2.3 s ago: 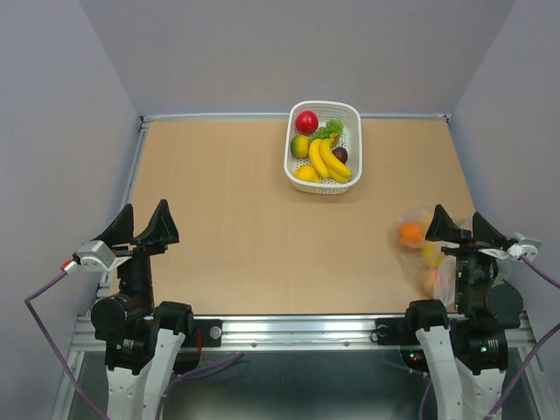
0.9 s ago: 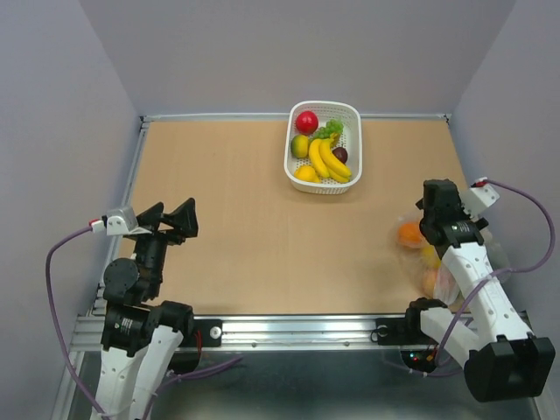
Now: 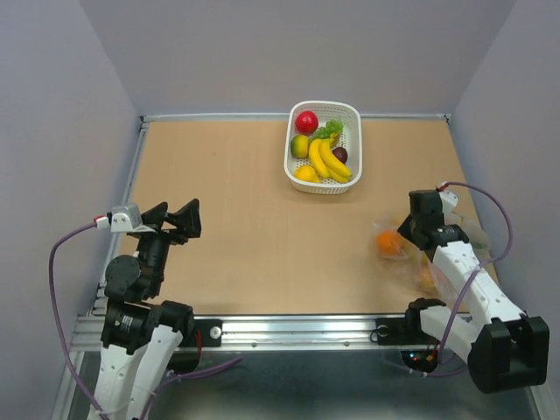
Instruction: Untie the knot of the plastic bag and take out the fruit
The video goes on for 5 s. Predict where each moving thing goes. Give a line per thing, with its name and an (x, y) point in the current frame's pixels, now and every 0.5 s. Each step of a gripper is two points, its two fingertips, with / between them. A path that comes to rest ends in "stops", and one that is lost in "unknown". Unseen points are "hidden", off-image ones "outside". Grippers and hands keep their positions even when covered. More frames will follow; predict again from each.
clear plastic bag: (427, 252) (362, 246) (308, 247) (289, 244) (293, 242) (298, 243) (299, 243) (295, 239) stops
orange: (389, 242) (332, 255) (285, 262) (265, 264) (265, 266) (272, 272) (270, 272) (257, 254) (251, 245) hidden hidden
pink peach: (429, 277) (380, 267) (333, 261) (314, 258) (315, 259) (317, 262) (318, 262) (311, 255) (304, 255) stops
oblong yellow mango: hidden hidden (279, 245) (279, 244) (281, 246) hidden (293, 251) (287, 247) (283, 248) (283, 250) hidden
green apple: hidden hidden hidden (326, 233) hidden hidden (327, 242) (330, 248) (331, 254) stops
small orange pineapple: hidden hidden hidden (284, 214) (287, 215) (292, 217) (299, 219) (302, 222) (302, 227) (305, 230) (308, 230)
small yellow pear: (399, 223) (334, 229) (278, 237) (254, 240) hidden hidden hidden hidden (276, 224) (278, 224) hidden
robot's left gripper: (167, 201)/(196, 197) (183, 198)/(211, 197) (197, 199)/(224, 200) (208, 201)/(233, 203) (252, 222)/(275, 226) (278, 246)/(302, 251) (292, 246)/(292, 246) (230, 217)/(230, 217) (228, 221)/(244, 218) (235, 217)/(262, 220) (259, 232)/(287, 242)
robot's right gripper: (405, 230)/(405, 230) (318, 249)/(318, 249) (248, 239)/(273, 235) (298, 210)/(326, 206) (308, 223)/(308, 223) (317, 220)/(317, 220) (321, 226)/(321, 226) (367, 219)/(367, 219) (331, 225)/(358, 219) (307, 233)/(331, 216) (324, 225)/(324, 225)

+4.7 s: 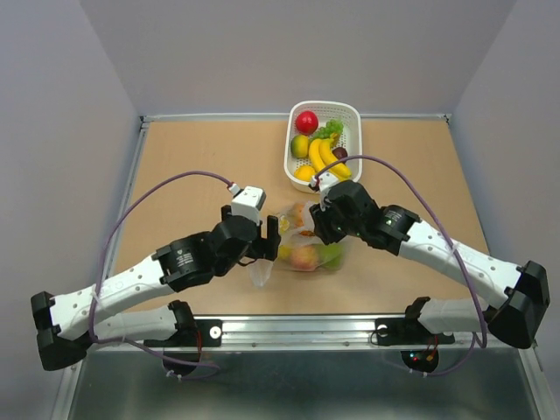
clear plastic bag: (293, 239) (294, 238) (293, 237) (294, 238) (295, 235) (289, 228) (285, 224) (285, 224) (283, 229) (282, 238) (279, 234)
orange: hidden hidden hidden (255, 243) (255, 239) (249, 242) (245, 241) stops
pink peach: (304, 257) (305, 259) (306, 259) (306, 259) (305, 259) (298, 253) (295, 250) (295, 250) (291, 252) hidden hidden
oblong yellow mango: (283, 250) hidden hidden (282, 244) (280, 241) (272, 247) stops
green apple: (330, 255) (331, 257) (332, 259) (333, 260) (332, 260) (326, 253) (322, 252) (322, 252) (317, 251) hidden hidden
small orange pineapple: (306, 230) (309, 230) (309, 229) (308, 228) (309, 228) (297, 224) (293, 225) (293, 227) hidden (300, 228) (296, 226)
small yellow pear: (280, 224) hidden hidden (278, 218) (276, 216) (268, 217) (260, 214) stops
robot's left gripper: (251, 229)/(278, 236) (261, 231)/(290, 239) (249, 217)/(275, 220) (244, 202)/(259, 203) (239, 183)/(239, 183) (212, 178)/(212, 178) (216, 172)/(216, 172) (217, 173)/(217, 173) (216, 174)/(216, 174) (220, 185)/(220, 185) (195, 177)/(222, 173)
robot's right gripper: (316, 230)/(322, 226) (326, 223)/(326, 223) (335, 232)/(335, 232) (334, 232)/(334, 232) (342, 224)/(342, 224) (371, 219)/(388, 222) (312, 184)/(327, 173) (269, 209)/(279, 193) (286, 246)/(287, 244) (281, 309)/(282, 304) (262, 286)/(273, 258)

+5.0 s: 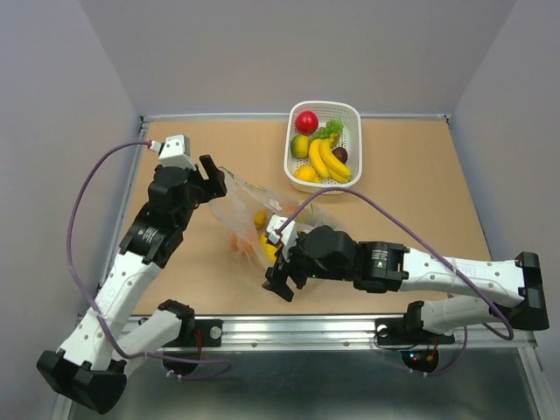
clear plastic bag: (279, 234) (279, 235) (280, 239) (280, 240) (298, 232) (300, 230) (299, 229) (300, 235) stops
orange: (242, 242) (244, 243) (250, 246) hidden (264, 242) (262, 237) (262, 236) (259, 239) (257, 241) (259, 240) (264, 235)
pink peach: hidden (294, 256) (292, 253) (293, 252) (302, 246) (304, 246) (302, 245) (303, 247) (304, 249) (304, 247) hidden
oblong yellow mango: (270, 248) (270, 246) (269, 249) (270, 251) (279, 245) stops
green apple: hidden hidden hidden (325, 260) (332, 250) (332, 249) (332, 248) (330, 248) (329, 249) (331, 247) (332, 253)
small orange pineapple: (296, 226) hidden (291, 229) (292, 228) (304, 225) (304, 221) (304, 218) (305, 224) stops
small yellow pear: (261, 219) (261, 219) hidden (266, 219) (273, 214) (278, 219) stops
robot's left gripper: (195, 177)/(222, 173) (209, 201)/(235, 197) (240, 224)/(267, 222) (235, 239)/(252, 236) (239, 245)/(239, 245) (235, 242)/(258, 239) (242, 212)/(268, 211) (230, 198)/(255, 199) (233, 197)/(257, 199) stops
robot's right gripper: (262, 286)/(273, 258) (273, 249)/(293, 225) (290, 226)/(313, 209) (311, 228)/(321, 222) (354, 211)/(358, 211) (340, 205)/(361, 201) (314, 202)/(333, 190) (328, 246)/(330, 245) (336, 270)/(348, 268) (302, 235)/(315, 229) (281, 291)/(285, 287)

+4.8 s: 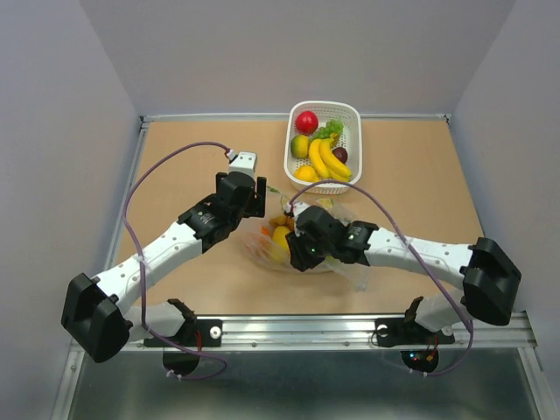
pink peach: hidden hidden (298, 255) (297, 253) (299, 220) (318, 173) (336, 156) (323, 162) (313, 157) stops
robot's left gripper: (236, 196)/(260, 199) (236, 195)/(260, 198) (236, 195)/(260, 198) (236, 195)/(260, 198) (235, 194)/(259, 197) (236, 195)/(260, 198) (243, 213)/(266, 216) (237, 220)/(261, 219) stops
robot's right gripper: (291, 265)/(297, 261) (279, 289)/(291, 276) (289, 247)/(309, 238) (288, 250)/(310, 242) (291, 237)/(311, 228) (321, 152)/(345, 149) (326, 158)/(346, 158) (313, 152)/(333, 151) (303, 156)/(326, 153) (311, 134)/(335, 123) (276, 235)/(290, 217)

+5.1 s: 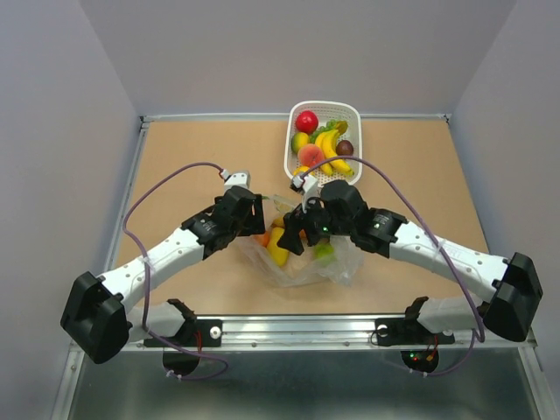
oblong yellow mango: (278, 247) (279, 248) (280, 249) (284, 238) (291, 206) (335, 127) (325, 126) (320, 126) stops
robot's right gripper: (276, 244)/(290, 228) (274, 242)/(294, 236) (272, 244)/(289, 243) (276, 239)/(289, 236) (286, 215)/(299, 207) (329, 123)/(346, 123) (325, 108)/(339, 113) (315, 100)/(339, 107) (301, 122)/(327, 110) (282, 232)/(295, 211) (300, 253)/(314, 240)

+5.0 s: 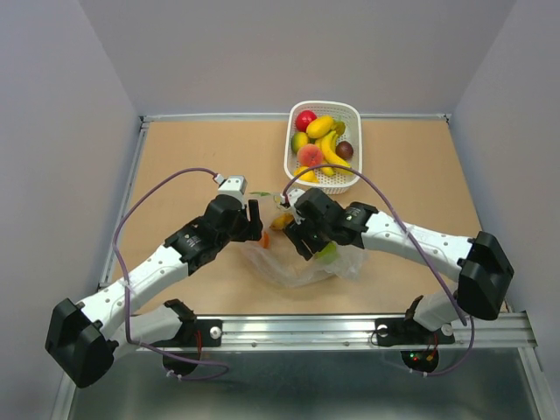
clear plastic bag: (303, 241) (305, 242) (309, 245) (314, 248) (316, 249) (314, 251) (310, 247) (298, 242) (301, 243) (306, 243) (308, 242)
orange: (260, 239) (268, 243) (272, 244) (280, 247) (286, 250) (291, 254) (289, 253) (286, 239) (319, 171) (339, 144) (339, 142)
green apple: (326, 252) (341, 261) (340, 257) (339, 255) hidden hidden hidden (322, 253) (325, 253) (328, 254) (330, 254)
small yellow pear: (279, 222) (287, 227) (291, 228) hidden hidden hidden (285, 230) (273, 224) (275, 229) stops
robot's left gripper: (239, 223)/(261, 224) (241, 223)/(263, 225) (247, 225)/(268, 226) (258, 237)/(279, 238) (270, 246)/(270, 246) (265, 258)/(265, 258) (259, 250)/(259, 250) (241, 231)/(241, 231) (252, 245)/(252, 245) (258, 246)/(258, 246) (258, 245)/(258, 245)
robot's right gripper: (298, 253)/(311, 239) (318, 259)/(338, 250) (319, 249)/(342, 241) (288, 244)/(308, 236) (285, 250)/(302, 245) (280, 252)/(299, 247) (278, 255)/(295, 249) (272, 242)/(285, 227) (299, 169)/(323, 160) (330, 134)/(352, 134) (326, 131)/(352, 133)

